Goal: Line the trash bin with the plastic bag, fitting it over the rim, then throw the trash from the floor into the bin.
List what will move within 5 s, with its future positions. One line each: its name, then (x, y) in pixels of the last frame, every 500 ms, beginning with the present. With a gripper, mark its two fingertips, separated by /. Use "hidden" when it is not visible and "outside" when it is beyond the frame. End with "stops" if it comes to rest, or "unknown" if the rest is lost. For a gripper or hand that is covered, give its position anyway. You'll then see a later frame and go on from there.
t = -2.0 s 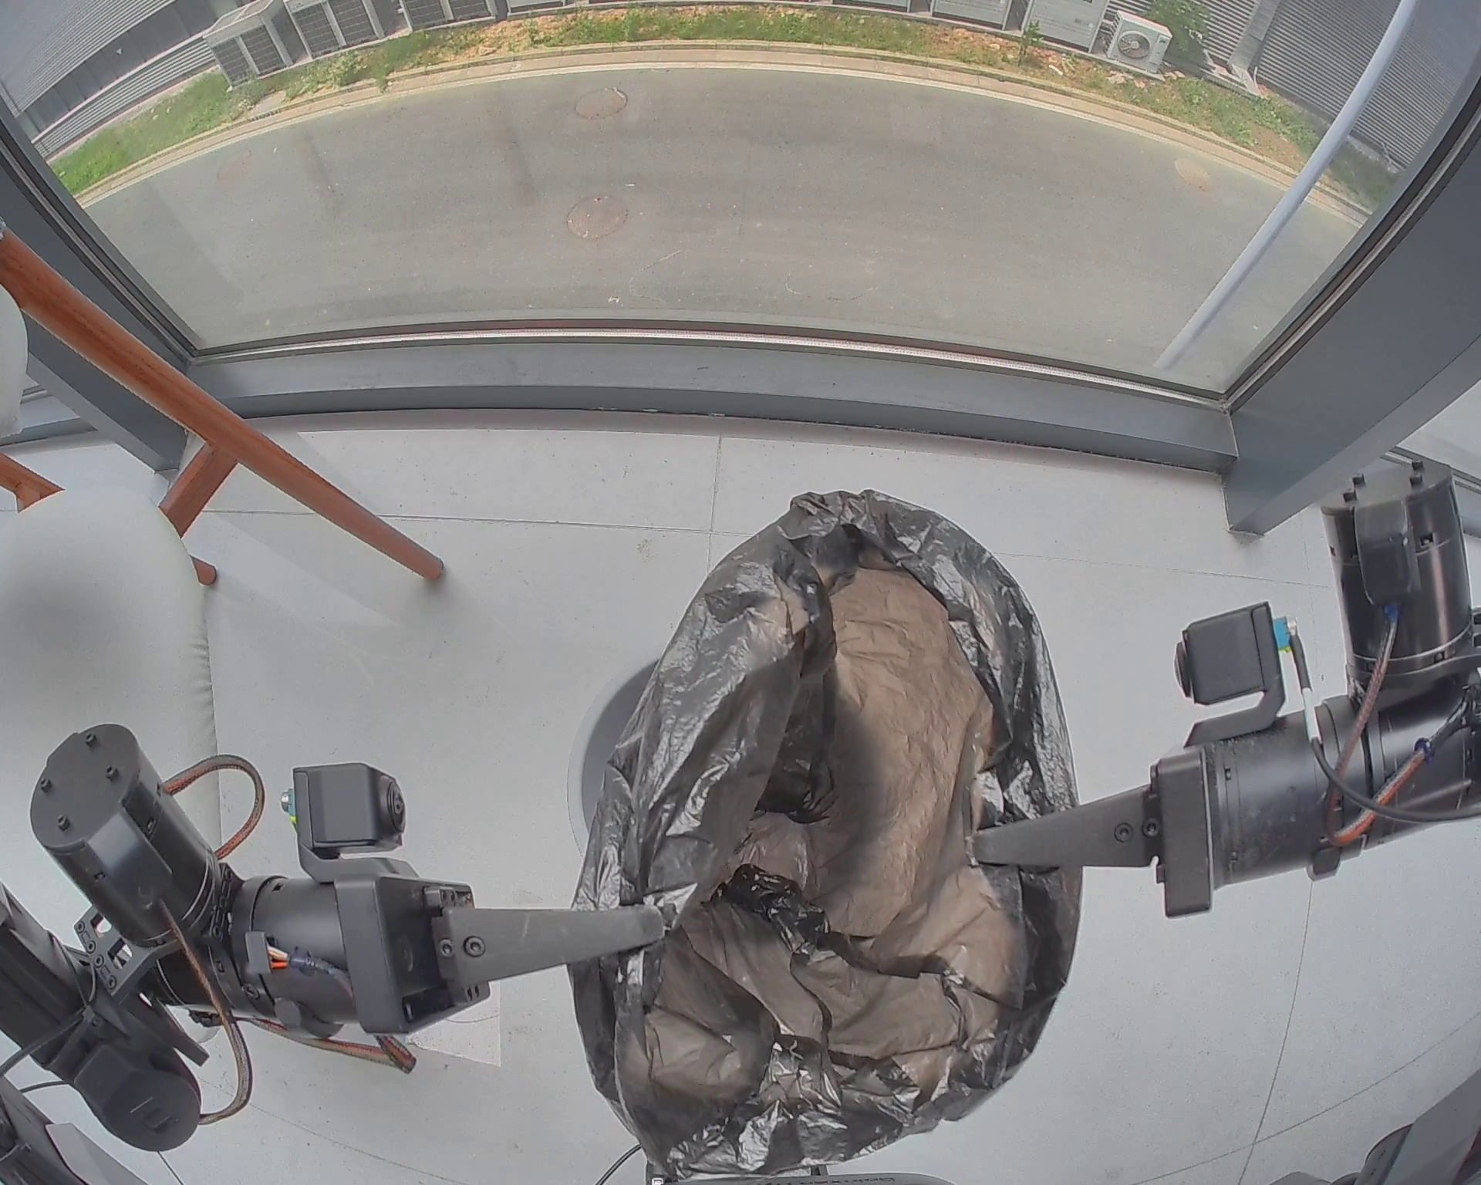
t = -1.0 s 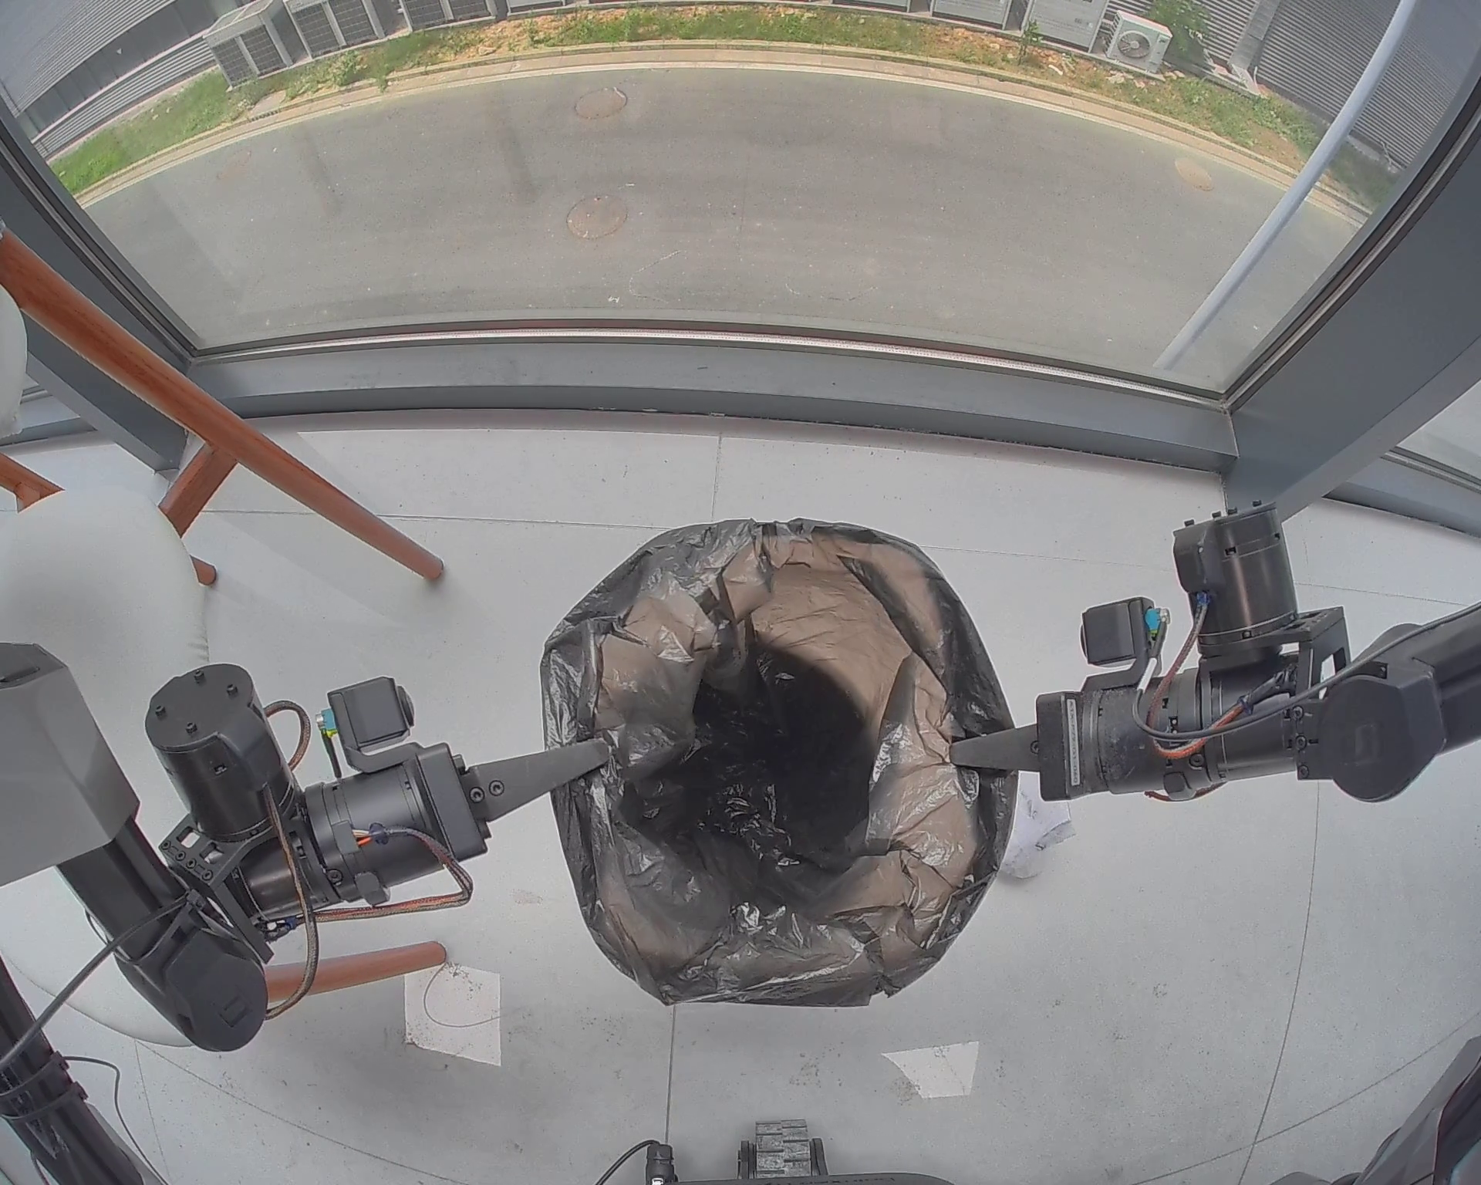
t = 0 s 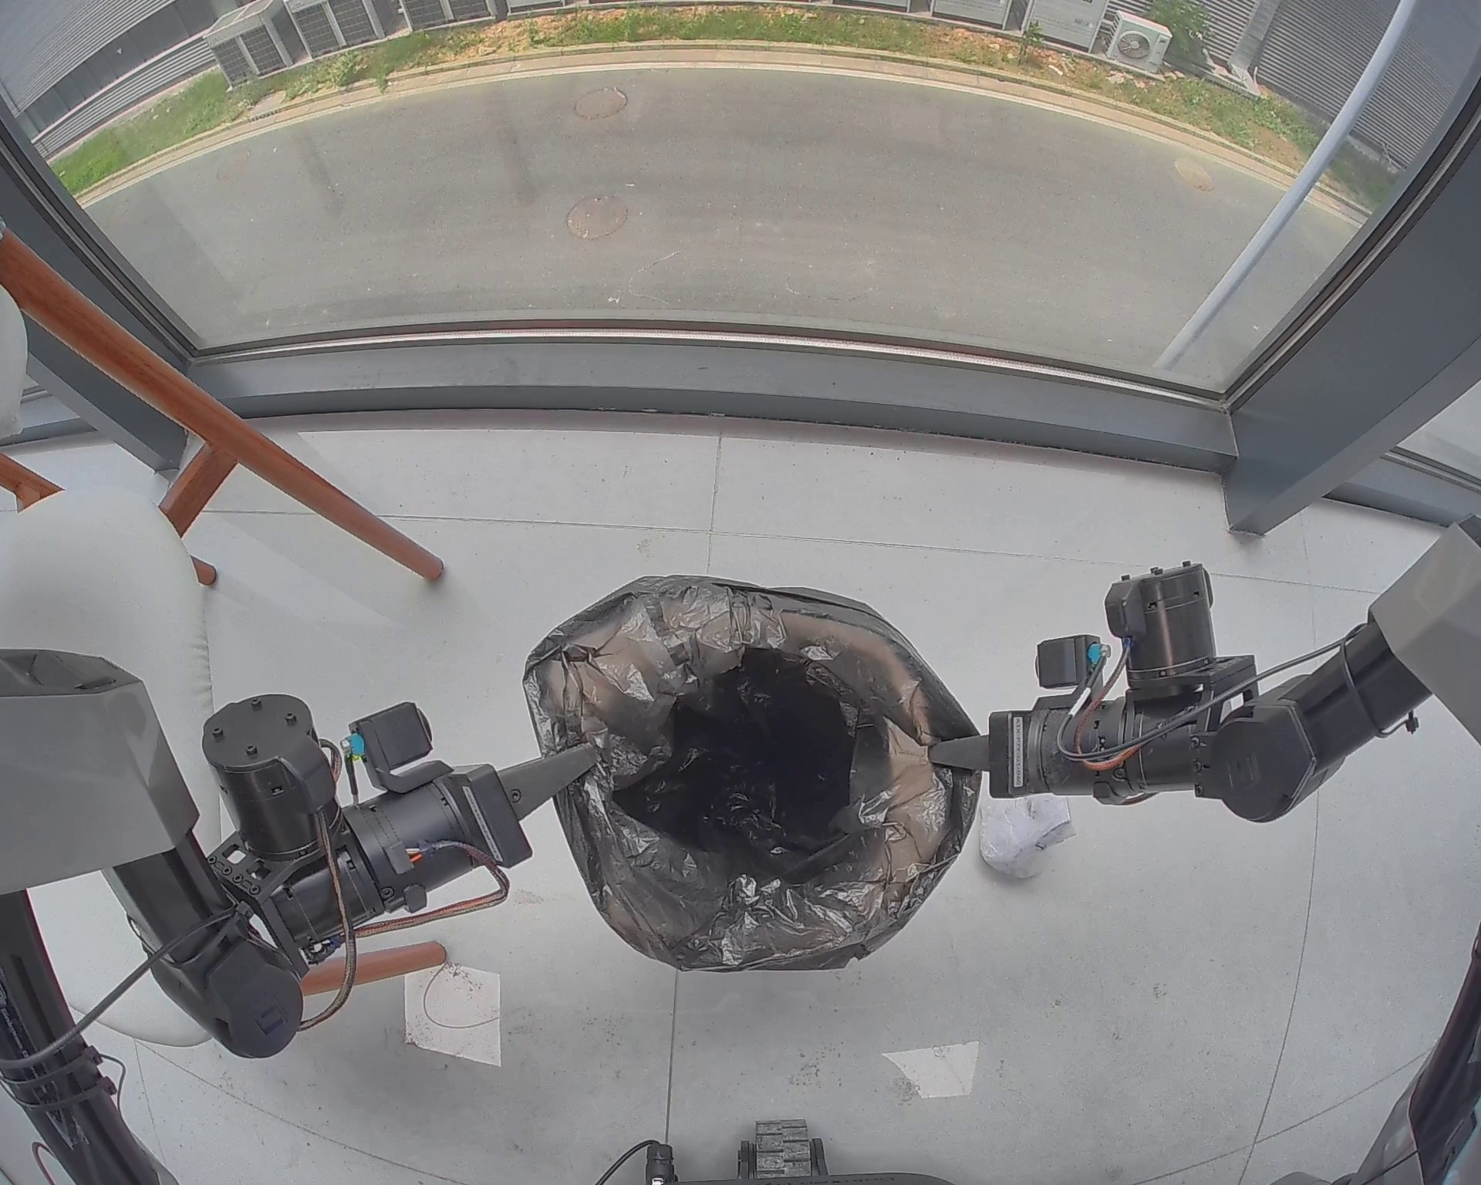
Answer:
black plastic bag: (750, 771) (727, 771) (710, 759) (722, 766) (730, 778) (702, 784) (605, 785) (565, 773) (566, 685) (569, 618) (569, 606)
crumpled white trash: (1023, 826) (1023, 826) (1023, 826) (1023, 826) (1023, 826) (1002, 830) (929, 838) (899, 829) (894, 758) (893, 700) (900, 691)
robot's left gripper: (584, 757)/(588, 756) (591, 766)/(595, 766) (544, 724)/(547, 723) (517, 737)/(548, 728) (494, 730)/(581, 713) (480, 789)/(563, 784) (472, 777)/(555, 774) (457, 779)/(533, 773) (443, 800)/(518, 799) (431, 800)/(512, 813) (417, 792)/(499, 803)
robot's right gripper: (931, 759)/(935, 759) (890, 748)/(961, 746) (958, 710)/(1036, 707) (1006, 723)/(1080, 718) (1110, 784)/(1177, 784) (1148, 843)/(1213, 842) (1097, 778)/(1167, 776) (1012, 717)/(1090, 717) (960, 671)/(1041, 671) (917, 643)/(998, 640) (870, 692)/(950, 683)

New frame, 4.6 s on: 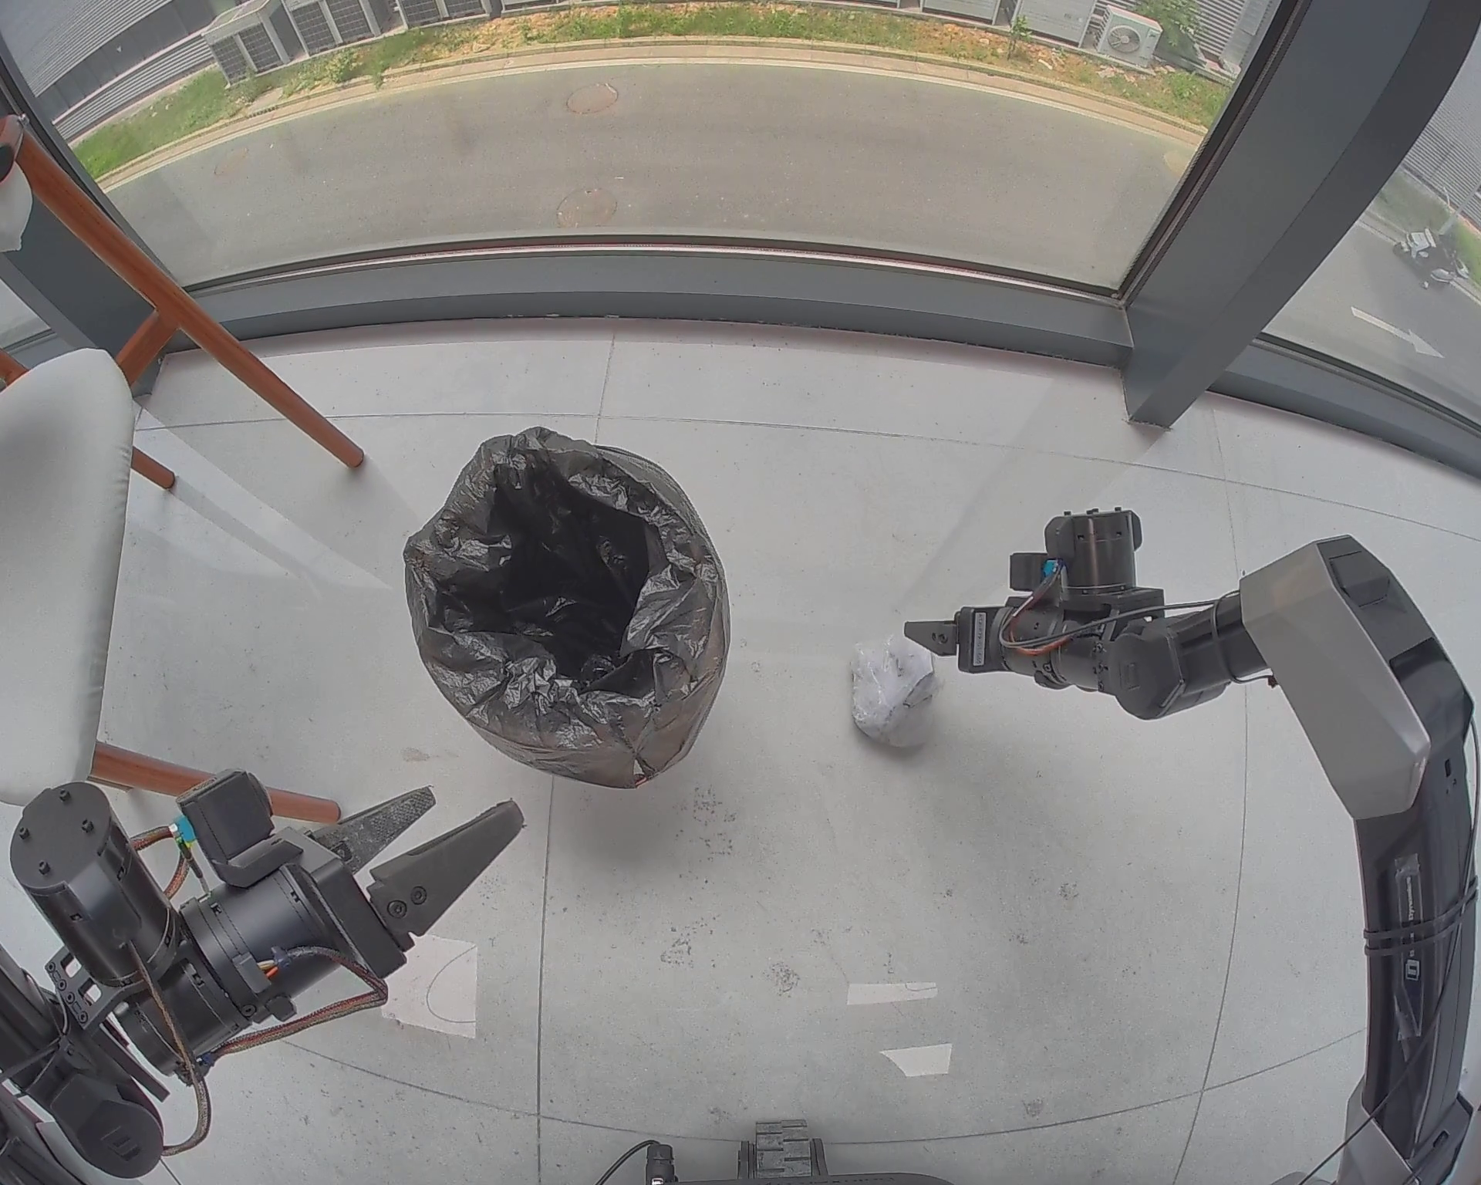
black plastic bag: (569, 606) (569, 606) (569, 606) (569, 606) (575, 605) (641, 604) (736, 605) (756, 613) (755, 621) stops
crumpled white trash: (893, 690) (901, 691) (909, 692) (1012, 505) (943, 382) (844, 362) (792, 435) (719, 582) (753, 632) (766, 653) (766, 653)
robot's left gripper: (429, 799)/(511, 813) (415, 791)/(496, 801) (411, 788)/(492, 798) (409, 786)/(489, 795) (377, 760)/(470, 783) (365, 750)/(457, 774) (365, 751)/(456, 773) (361, 748)/(452, 769) (309, 711)/(391, 718) (157, 676)/(213, 662) (125, 900)/(198, 939)
robot's right gripper: (908, 632)/(990, 629) (868, 714)/(946, 704) (909, 737)/(917, 736) (1026, 588)/(1035, 589) (932, 480)/(942, 481) (817, 440)/(829, 440) (795, 503)/(809, 502) (764, 482)/(894, 479) (1022, 577)/(1129, 566) (1341, 734)/(1407, 720) (1413, 833)/(1471, 795)

